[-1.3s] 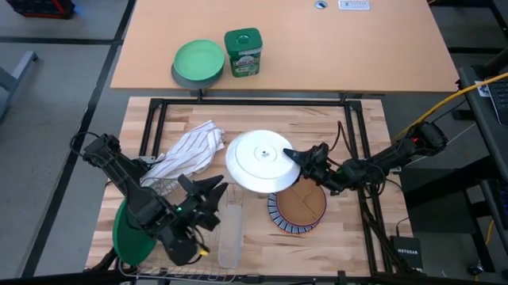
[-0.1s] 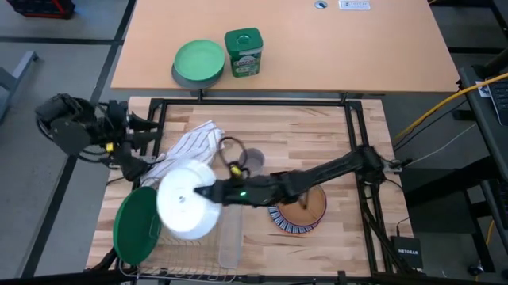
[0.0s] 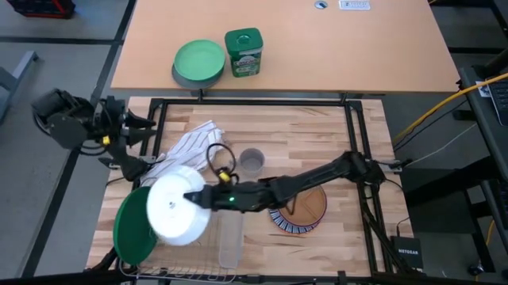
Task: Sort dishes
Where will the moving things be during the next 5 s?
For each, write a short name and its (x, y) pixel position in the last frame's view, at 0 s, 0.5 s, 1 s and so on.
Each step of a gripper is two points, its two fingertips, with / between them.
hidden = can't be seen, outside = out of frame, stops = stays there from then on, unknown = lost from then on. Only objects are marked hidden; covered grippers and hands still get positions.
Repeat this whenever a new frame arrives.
white plate: (179, 206) (181, 208) (183, 210) (186, 212) (188, 215) (189, 217) (188, 220) (186, 222) (184, 222) (182, 224) (179, 225)
robot's left gripper: (157, 125)/(159, 132) (150, 145)/(149, 153) (144, 175)/(140, 183) (142, 211)/(138, 215) (139, 222)/(139, 222) (146, 223)/(146, 223) (149, 223)/(148, 223) (152, 226)/(152, 226) (152, 226)/(152, 226) (153, 226)/(153, 226) (158, 223)/(158, 223)
robot's right gripper: (184, 194)/(185, 194) (180, 201)/(182, 202) (185, 199)/(187, 200) (186, 199)/(189, 200) (187, 201)/(190, 202) (188, 202)/(191, 203) (188, 203)/(191, 204) (185, 205)/(188, 207) (183, 213)/(187, 214) stops

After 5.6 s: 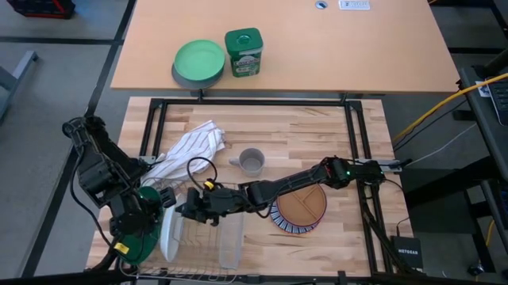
robot's left gripper: (160, 222)/(160, 223) (159, 220)/(159, 220) (158, 213)/(158, 213) (173, 216)/(173, 216) (204, 191)/(203, 191) (250, 191)/(250, 191) (266, 199)/(266, 199) stops
robot's right gripper: (175, 208)/(181, 212) (169, 203)/(174, 206) (170, 188)/(174, 190) (226, 163)/(234, 160) (285, 157)/(292, 150) (304, 166)/(308, 156) (320, 176)/(326, 169) (307, 185)/(312, 177) (308, 184)/(313, 177) (314, 184)/(318, 177) (312, 181)/(312, 180)

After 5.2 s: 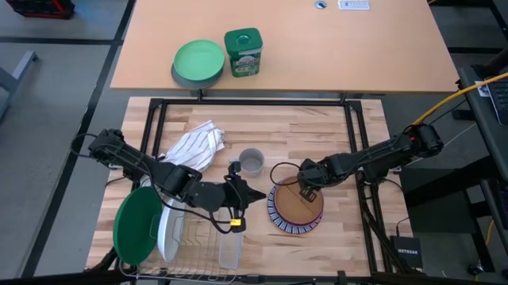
wooden divided plate: (298, 200) (298, 205) (298, 216) (294, 222) (292, 223) (286, 229) (284, 232) (281, 233) (276, 230) (268, 226) (261, 234)
purple plate: (298, 202) (298, 207) (298, 220) (281, 235) (254, 245) stops
robot's left gripper: (266, 195)/(266, 196) (266, 195)/(266, 196) (266, 195)/(266, 195) (272, 203)/(272, 207) (273, 217)/(271, 223) (270, 226)/(267, 233) (268, 233)/(265, 240) (268, 238)/(265, 243) (263, 245)/(263, 246) (249, 243)/(249, 244) (244, 245)/(243, 246)
robot's right gripper: (311, 182)/(312, 181) (310, 187)/(311, 186) (310, 199)/(310, 198) (305, 205)/(305, 205) (304, 205)/(304, 204) (295, 219)/(295, 218) (293, 221)/(293, 221) (288, 222)/(288, 222) (284, 219)/(285, 219) (276, 214)/(277, 213) (276, 217)/(277, 216)

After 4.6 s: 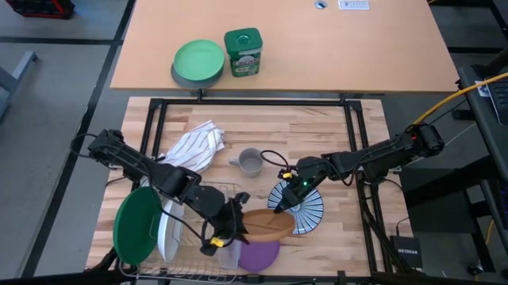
wooden divided plate: (266, 225) (259, 236) (253, 243) (248, 241) (255, 223) (258, 217) (260, 215) (260, 215) (264, 206) (264, 198) (260, 190)
robot's left gripper: (247, 243)/(247, 244) (242, 247)/(242, 248) (235, 266)/(234, 267) (226, 254)/(226, 255) (235, 233)/(234, 234) (237, 230)/(236, 231) (240, 224)/(239, 225) (244, 216)/(243, 217) (252, 199)/(251, 200) (259, 179)/(256, 187) (250, 148)/(247, 161)
robot's right gripper: (275, 214)/(276, 213) (277, 218)/(278, 217) (279, 220)/(278, 219) (287, 210)/(282, 209) (287, 203)/(282, 201) (291, 205)/(285, 202) (297, 210)/(291, 207) (299, 213)/(293, 210) (299, 213)/(295, 211) (296, 212)/(295, 211) (287, 204)/(285, 203)

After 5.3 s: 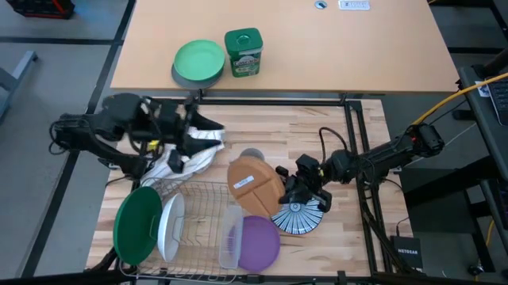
wooden divided plate: (256, 186) (220, 198) (187, 214) (191, 219) (193, 226) (193, 229) (192, 230) (194, 227) (195, 227) (193, 233) (193, 239)
robot's left gripper: (225, 128)/(223, 142) (180, 123)/(180, 135) (153, 121)/(152, 132) (145, 122)/(144, 133) stops
robot's right gripper: (278, 202)/(277, 201) (227, 209)/(227, 208) (185, 210)/(185, 210) (189, 212)/(189, 213) (188, 214)/(188, 214) (186, 216)/(186, 217) (185, 216)/(185, 217) (187, 217)/(189, 218) (185, 220)/(188, 222) (184, 221)/(187, 225) (186, 227)/(189, 232)

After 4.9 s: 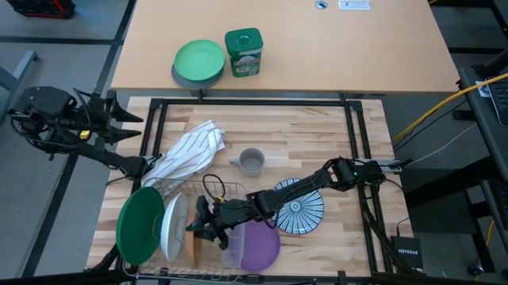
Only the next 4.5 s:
wooden divided plate: (193, 239) (194, 237) (195, 235) (197, 232) stops
robot's left gripper: (145, 122)/(144, 133) (145, 122)/(144, 133) (145, 124)/(143, 135) (144, 124)/(143, 135) (144, 124)/(143, 135) (145, 125)/(144, 135) (165, 130)/(165, 140) (185, 140)/(186, 150) (189, 142)/(190, 152) (189, 142)/(190, 152)
robot's right gripper: (186, 228)/(189, 234) (191, 223)/(195, 228) (190, 217)/(194, 222) (200, 207)/(204, 211) (215, 204)/(221, 203) (245, 264)/(247, 258) (273, 258)/(272, 250) (276, 266)/(273, 260) (277, 262)/(273, 256) (278, 255)/(274, 250)

